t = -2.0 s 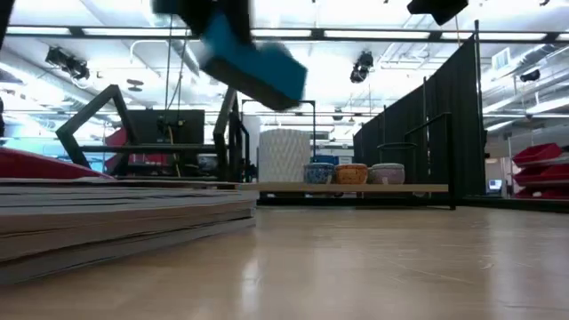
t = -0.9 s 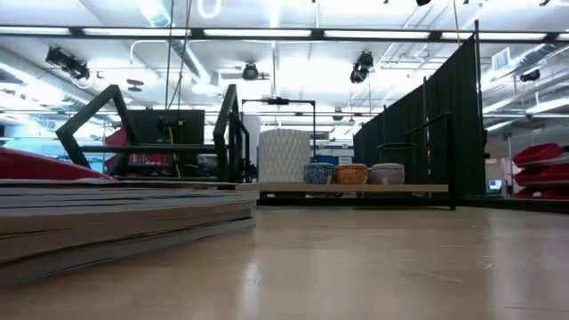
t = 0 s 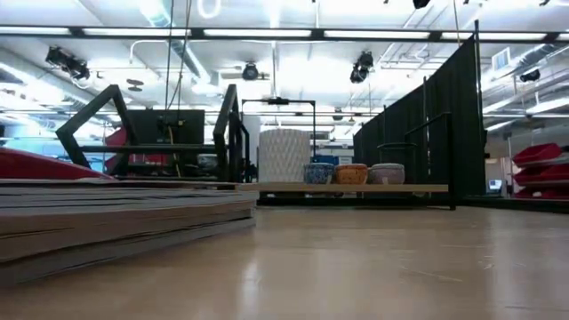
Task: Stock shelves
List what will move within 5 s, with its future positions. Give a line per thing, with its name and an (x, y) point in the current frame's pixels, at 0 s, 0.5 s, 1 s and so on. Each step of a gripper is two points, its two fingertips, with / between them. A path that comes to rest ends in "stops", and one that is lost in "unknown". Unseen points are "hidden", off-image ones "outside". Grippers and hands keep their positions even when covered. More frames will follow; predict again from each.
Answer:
dark green pot: (397, 164) (397, 164) (397, 164) (397, 164) (397, 164) (430, 138) (486, 94) (541, 51) hidden hidden hidden
left gripper: outside outside (217, 35)/(259, 35) (218, 35)/(260, 34) (220, 35)/(262, 32) (221, 34)/(264, 30) (221, 34)/(265, 29) (222, 33)/(266, 28) (235, 29)/(280, 21) (255, 23)/(301, 10) (300, 36)/(329, 25)
right gripper: outside outside (367, 116)/(371, 113) (373, 130)/(377, 126) (384, 151)/(388, 148) outside outside outside outside outside outside

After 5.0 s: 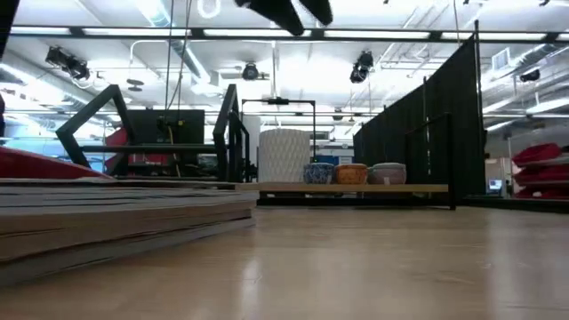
large white textured pot: (284, 156) (284, 156) (284, 156) (296, 114) (350, 80) (511, 102) (518, 130) (526, 158) (541, 162) (552, 162) (553, 164)
left gripper: (300, 36)/(329, 25) (294, 95)/(303, 98) (288, 139)/(293, 141) (300, 103)/(304, 106) (358, 65)/(362, 66) (529, 76)/(538, 68) (509, 66)/(537, 56) (489, 57)/(535, 44) (504, 123)/(527, 101) (489, 170)/(493, 149) (414, 160)/(423, 159)

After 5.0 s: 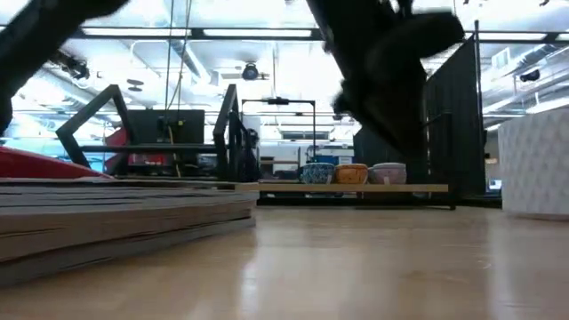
small pink pot: (389, 174) (389, 174) (389, 174) (389, 174) (389, 174) (401, 165) (444, 135) (480, 111) hidden hidden hidden
left gripper: (414, 160)/(423, 159) (346, 105)/(357, 100) (304, 53)/(316, 41) (298, 25)/(306, 12) stops
right gripper: outside outside (384, 126)/(387, 122) (385, 164)/(401, 164) (381, 177)/(396, 175) (393, 174)/(405, 170) (451, 143)/(443, 138) (501, 116)/(471, 111) outside outside outside

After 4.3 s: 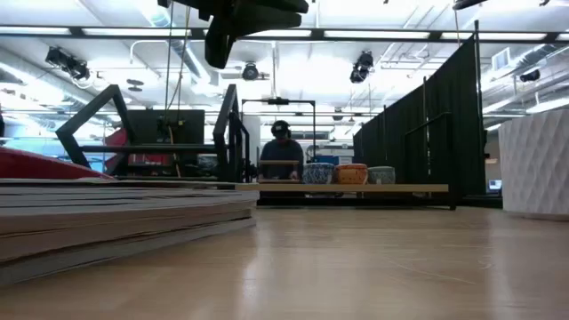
small grey-green pot: (380, 176) (380, 176) (380, 176) (380, 176) (380, 176) (400, 162) (424, 142) (489, 154) (567, 195) (567, 203) (567, 203)
right gripper: outside outside outside (373, 158)/(382, 153) (379, 182)/(385, 180) (398, 172)/(404, 168) (429, 152)/(420, 146) (496, 170)/(474, 164) (567, 204)/(542, 202) (529, 153)/(480, 160) (345, 141)/(357, 141)

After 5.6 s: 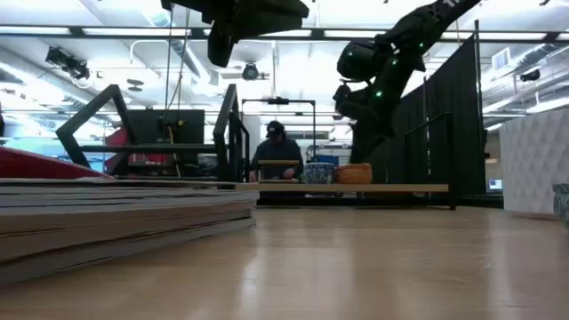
small orange patterned pot: (355, 174) (363, 174) (363, 174) (364, 174) (376, 167) (417, 153) (508, 185) (537, 200) (551, 211) stops
left gripper: (301, 25)/(309, 12) (301, 25)/(309, 12) (301, 25)/(309, 12) (301, 25)/(309, 12) (301, 25)/(309, 12) (301, 25)/(309, 12) (301, 25)/(309, 12) (302, 26)/(309, 14) (302, 28)/(310, 15) (302, 40)/(311, 29) (302, 40)/(311, 29)
right gripper: (351, 166)/(361, 167) (361, 132)/(374, 136) (357, 161)/(373, 166) (355, 182)/(373, 178) (365, 175)/(381, 171) (421, 163)/(416, 157) (538, 202)/(489, 189) (466, 161)/(440, 154) (348, 100)/(362, 101) (335, 149)/(344, 151) (348, 181)/(357, 178)

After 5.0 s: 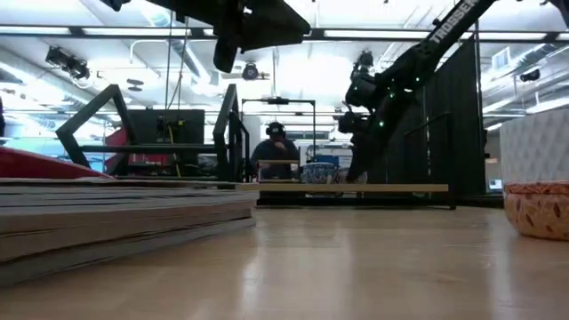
small orange patterned pot: (551, 211) (551, 211) (551, 211) (551, 211) (549, 210) (544, 210) (539, 209) stops
small purple patterned pot: (352, 175) (352, 175) (358, 130) (382, 112) (412, 134) hidden hidden hidden hidden hidden hidden
left gripper: (302, 40)/(311, 29) (302, 40)/(311, 30) (302, 41)/(311, 30) (303, 38)/(312, 26) (305, 34)/(314, 20) (305, 35)/(314, 22) (306, 37)/(315, 24) (314, 75)/(333, 64) (309, 142)/(340, 138) (297, 160)/(331, 156) (295, 176)/(332, 173)
right gripper: (348, 181)/(357, 178) (348, 182)/(357, 178) (355, 133)/(363, 130) (387, 110)/(383, 104) (448, 129)/(421, 119) (498, 125)/(462, 122) (549, 122)/(504, 124) (539, 113)/(495, 109) (519, 99)/(482, 94) (512, 92)/(480, 90) (512, 92)/(480, 90)

